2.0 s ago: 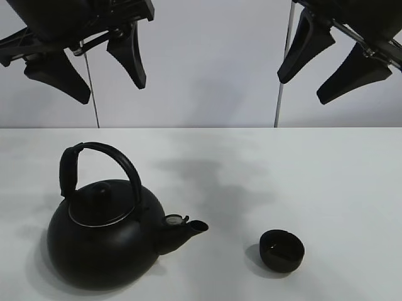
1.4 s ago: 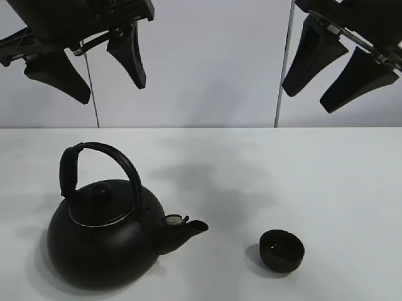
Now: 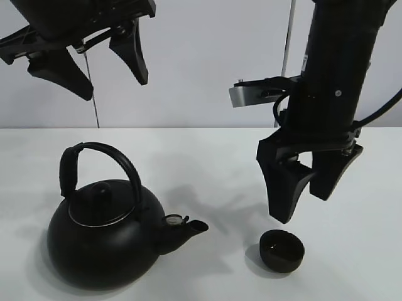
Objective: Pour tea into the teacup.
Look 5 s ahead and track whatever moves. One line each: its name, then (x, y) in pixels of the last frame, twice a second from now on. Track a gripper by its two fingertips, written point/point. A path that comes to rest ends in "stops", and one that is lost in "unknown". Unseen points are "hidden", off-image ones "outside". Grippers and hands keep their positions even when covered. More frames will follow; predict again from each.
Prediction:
small black teacup: (282, 251) (282, 251) (282, 251) (283, 251) (285, 249) (263, 224) (244, 218) (228, 219) (217, 220) (210, 223) (206, 226)
right gripper: (281, 221)/(321, 199) (263, 251)/(303, 222) (266, 265)/(307, 235) (264, 263)/(301, 236) (266, 266)/(296, 246) (242, 237)/(271, 225) (223, 229)/(251, 220) (208, 228)/(234, 221) (198, 229)/(223, 224) (192, 230)/(218, 227) (189, 232)/(215, 231)

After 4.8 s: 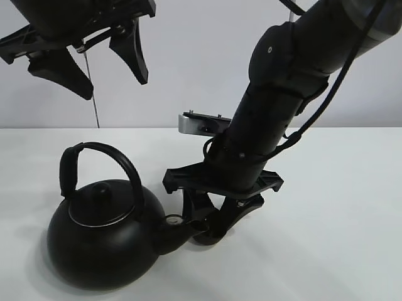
left gripper: (89, 98)/(144, 83) (89, 98)/(144, 83) (89, 98)/(144, 83) (89, 98)/(144, 83) (89, 98)/(144, 83) (89, 98)/(144, 83) (89, 98)/(144, 83) (89, 98)/(144, 83) (89, 98)/(144, 83) (94, 91)/(148, 75) (99, 85)/(152, 68)
right gripper: (190, 232)/(215, 231) (189, 232)/(214, 231) (186, 231)/(216, 229) (179, 224)/(222, 221) (179, 213)/(226, 212) (209, 180)/(258, 182) (271, 120)/(323, 129) (321, 79)/(375, 95) (321, 73)/(375, 90) stops

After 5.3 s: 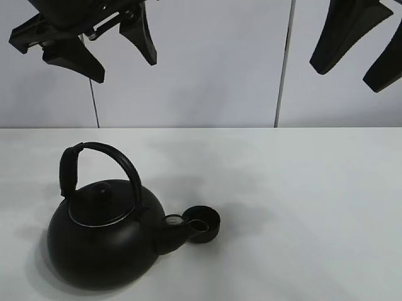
left gripper: (102, 81)/(155, 63) (81, 37)/(120, 27) (65, 12)/(86, 6) (57, 54)/(54, 44) (35, 121)/(29, 114) (23, 142)/(17, 135) (51, 168)/(41, 160) (78, 195)/(64, 186) (94, 174)/(79, 168) (112, 170)/(92, 166) (106, 171)/(91, 167)

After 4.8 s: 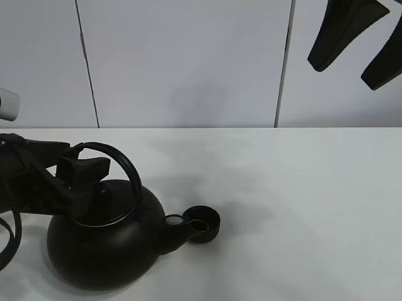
black teapot: (111, 228) (111, 228) (111, 228) (111, 227) (139, 169) (140, 158) (134, 177) (125, 170) (126, 172) (125, 173) (122, 173)
left gripper: (109, 167)/(91, 164) (103, 175)/(90, 172) (91, 171)/(86, 169) (95, 166)/(89, 162) (117, 114)/(111, 110) (122, 106)/(115, 102) (121, 125)/(116, 122) (114, 119)/(108, 116) (119, 120)/(113, 117) stops

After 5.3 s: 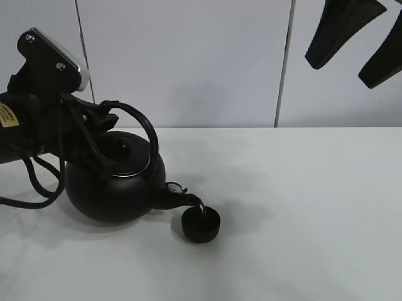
black teapot: (120, 173) (120, 174) (111, 190) (103, 206) (96, 219) (93, 223) (91, 227) stops
left gripper: (117, 122)/(111, 118) (116, 122)/(111, 119) (101, 137)/(96, 133) (87, 152)/(81, 148) (74, 166)/(68, 162) (70, 176)/(59, 172) (66, 186)/(50, 181) (49, 164)/(39, 159) (43, 84)/(37, 76) (49, 43)/(63, 31) (57, 33)/(100, 16)

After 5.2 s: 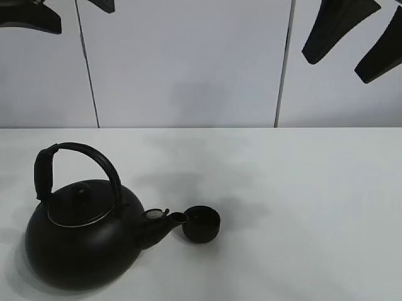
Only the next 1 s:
left gripper: (60, 30)/(112, 11) (70, 58)/(126, 38) (81, 87)/(139, 66)

